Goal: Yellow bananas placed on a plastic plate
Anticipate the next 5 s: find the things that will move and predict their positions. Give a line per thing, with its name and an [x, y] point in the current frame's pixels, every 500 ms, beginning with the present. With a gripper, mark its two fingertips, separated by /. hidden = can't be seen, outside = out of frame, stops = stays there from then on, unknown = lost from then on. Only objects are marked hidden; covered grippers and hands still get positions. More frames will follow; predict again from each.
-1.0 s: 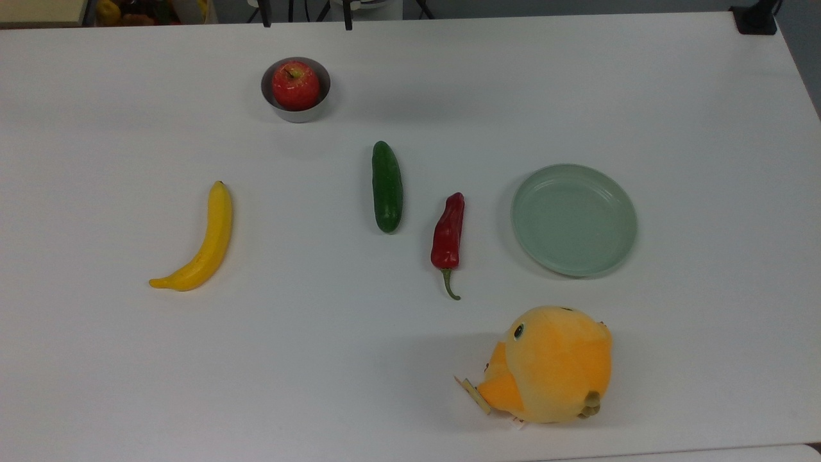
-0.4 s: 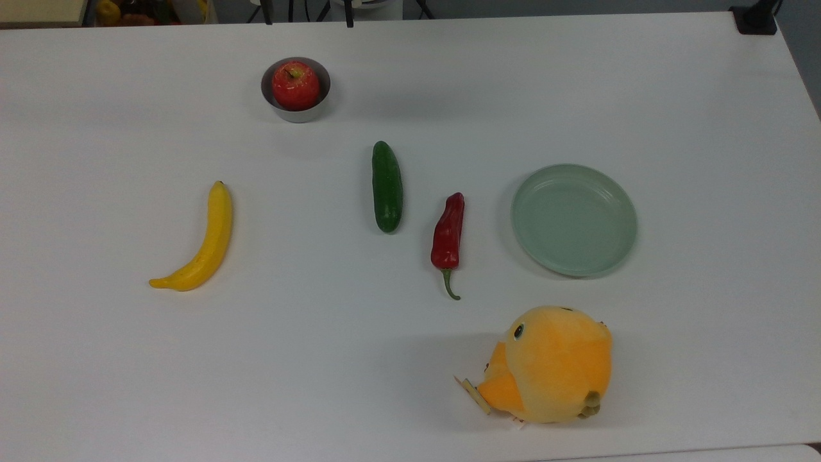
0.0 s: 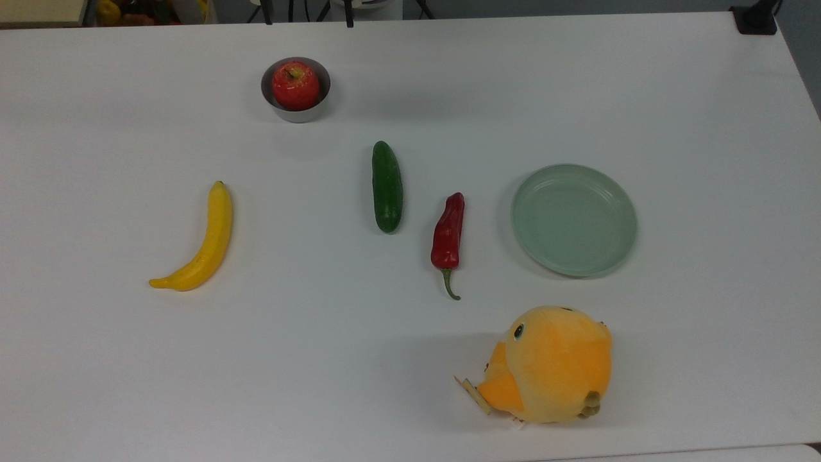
yellow banana: [212, 246] [212, 246] [212, 246] [212, 246] [212, 246] [208, 246] [198, 245] [189, 243] [201, 232] [249, 195] [346, 166]
gripper: [273, 21]/[346, 24] [274, 23]/[347, 26] [240, 67]/[312, 74] [186, 155]/[252, 166] [176, 197]/[237, 207] [180, 222]/[237, 231] [183, 233]/[222, 240] [194, 237]/[211, 240] [188, 237]/[205, 240] [241, 191]/[261, 192] [343, 146]/[363, 144]

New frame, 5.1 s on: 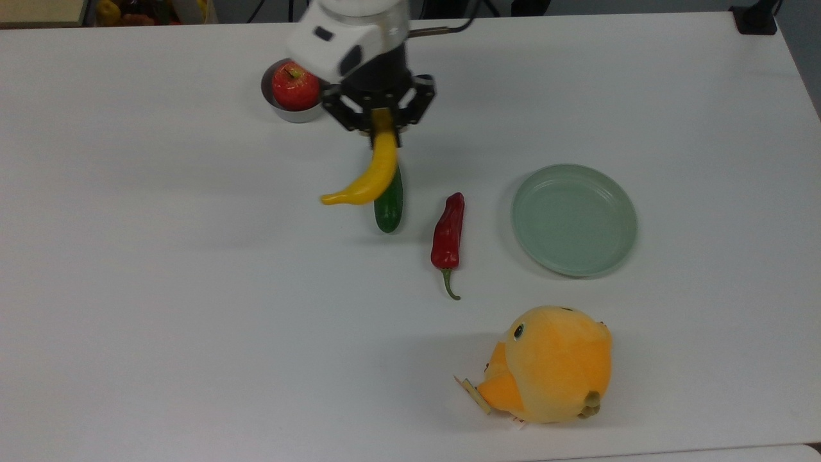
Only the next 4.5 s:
yellow banana: [378, 159] [478, 159] [548, 193] [562, 216] stops
gripper: [375, 144]/[395, 142] [468, 141]/[487, 137] [541, 181]/[558, 175] [554, 209]/[569, 204] [551, 215]/[584, 205] [543, 214]/[594, 198] [542, 198]/[596, 183] [454, 101]/[521, 100] [343, 3]/[415, 14] [307, 16]/[378, 22]

